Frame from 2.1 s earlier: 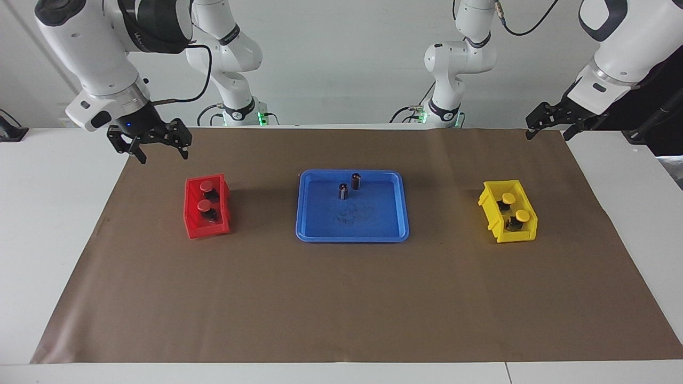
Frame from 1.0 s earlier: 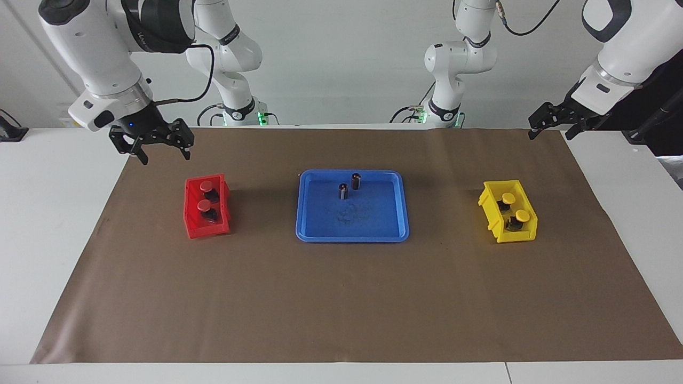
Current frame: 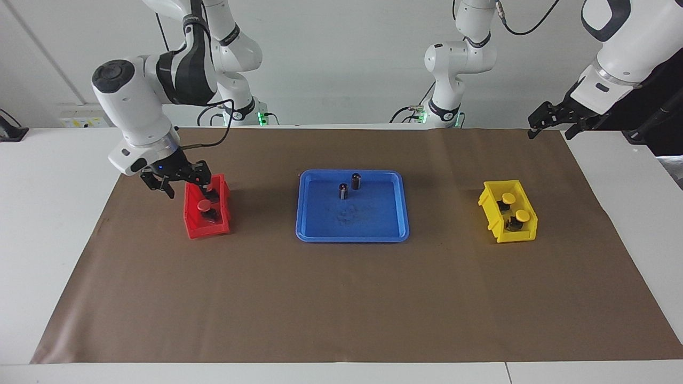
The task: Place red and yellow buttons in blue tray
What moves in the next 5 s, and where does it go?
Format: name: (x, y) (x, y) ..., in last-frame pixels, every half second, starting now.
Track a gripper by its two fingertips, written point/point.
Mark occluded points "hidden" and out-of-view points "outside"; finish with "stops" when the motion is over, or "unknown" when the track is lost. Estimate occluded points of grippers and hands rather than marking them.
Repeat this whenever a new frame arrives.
red push button: (207, 210) (207, 210) (207, 210) (207, 210) (207, 210) (207, 210) (212, 208) (255, 204) (327, 207) (343, 216) (348, 219)
robot's left gripper: (533, 137)/(568, 137) (531, 137)/(565, 137) (527, 143)/(560, 143) (523, 158)/(555, 158) (516, 179)/(546, 178) (513, 197)/(541, 196) (514, 212)/(534, 210) (514, 216)/(535, 214) (513, 218)/(531, 213) stops
robot's right gripper: (175, 197)/(204, 194) (183, 208)/(207, 204) (188, 212)/(207, 209) (192, 214)/(211, 210) (195, 212)/(212, 208) (197, 212)/(211, 209) (188, 208)/(202, 204) (249, 203)/(264, 201) (329, 212)/(343, 212) (339, 219)/(352, 219) (312, 220)/(344, 220)

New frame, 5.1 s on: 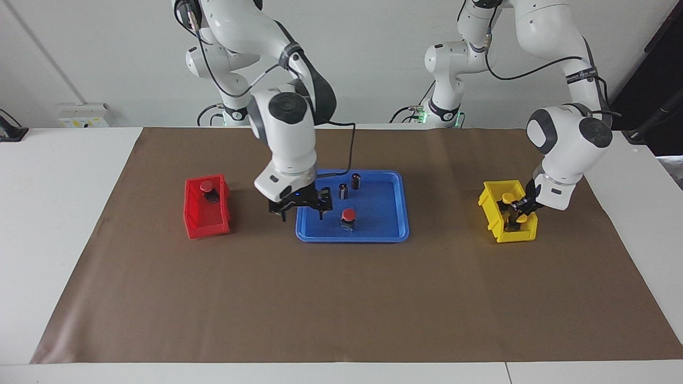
yellow push button: (516, 222) (518, 219) (473, 206) (418, 194) (397, 208) (379, 209) (372, 214) stops
robot's left gripper: (513, 220)/(525, 216) (514, 219)/(525, 215) (503, 195)/(517, 195) (410, 188)/(424, 187) (390, 207)/(402, 203) (372, 208)/(383, 204) (366, 214)/(377, 209) (365, 215)/(376, 210) (366, 215)/(376, 211) (364, 216)/(378, 210) (365, 212)/(380, 205)
robot's right gripper: (286, 219)/(319, 218) (207, 199)/(239, 197) (202, 194)/(228, 190) (203, 192)/(221, 189) (198, 193)/(216, 188) (200, 193)/(218, 187) (200, 192)/(217, 186) (195, 191)/(212, 186) (198, 190)/(210, 187) (188, 185)/(201, 181) (211, 185)/(225, 182)

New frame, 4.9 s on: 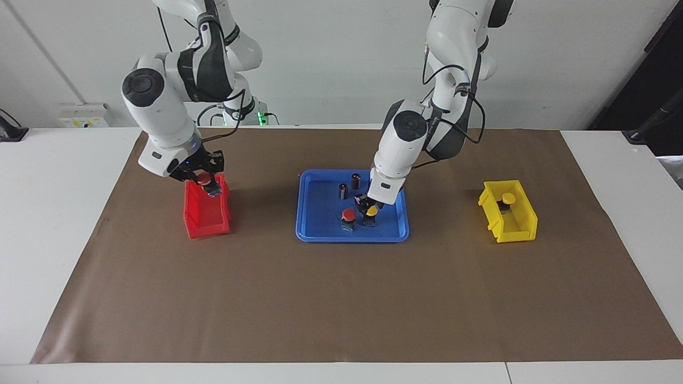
red push button: (209, 185) (281, 204) (312, 219) stops
yellow push button: (506, 203) (506, 203) (506, 203) (506, 203) (506, 203) (506, 203) (506, 203) (506, 203) (509, 199) (519, 189) (469, 190)
robot's left gripper: (363, 214)/(378, 208) (425, 180)/(453, 173) (509, 164)/(542, 163) (523, 186)/(548, 184) (512, 196)/(536, 194) (500, 201)/(522, 198) (500, 202)/(520, 199) (498, 202)/(517, 199) (501, 202)/(513, 200) (521, 188)/(535, 186) (460, 182)/(474, 182)
robot's right gripper: (200, 182)/(214, 179) (277, 201)/(291, 201) (305, 216)/(318, 216) (307, 216)/(320, 216) (294, 214)/(321, 216) (197, 195)/(233, 198) (124, 155)/(161, 159) (121, 148)/(158, 153) (127, 147)/(163, 151) stops

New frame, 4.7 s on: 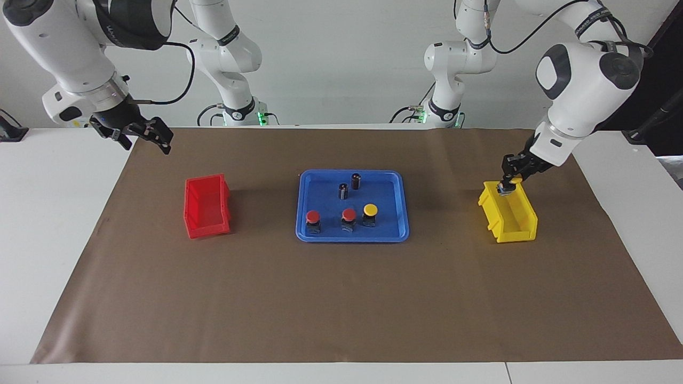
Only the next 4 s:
yellow push button: (509, 185) (436, 195) (400, 208) (393, 214) stops
robot's left gripper: (505, 181)/(519, 179) (428, 190)/(442, 189) (392, 206)/(406, 206) (388, 211)/(402, 211) (385, 215)/(398, 215) (384, 216)/(401, 216) (383, 210)/(402, 210) (410, 170)/(441, 169) (477, 146)/(510, 142)

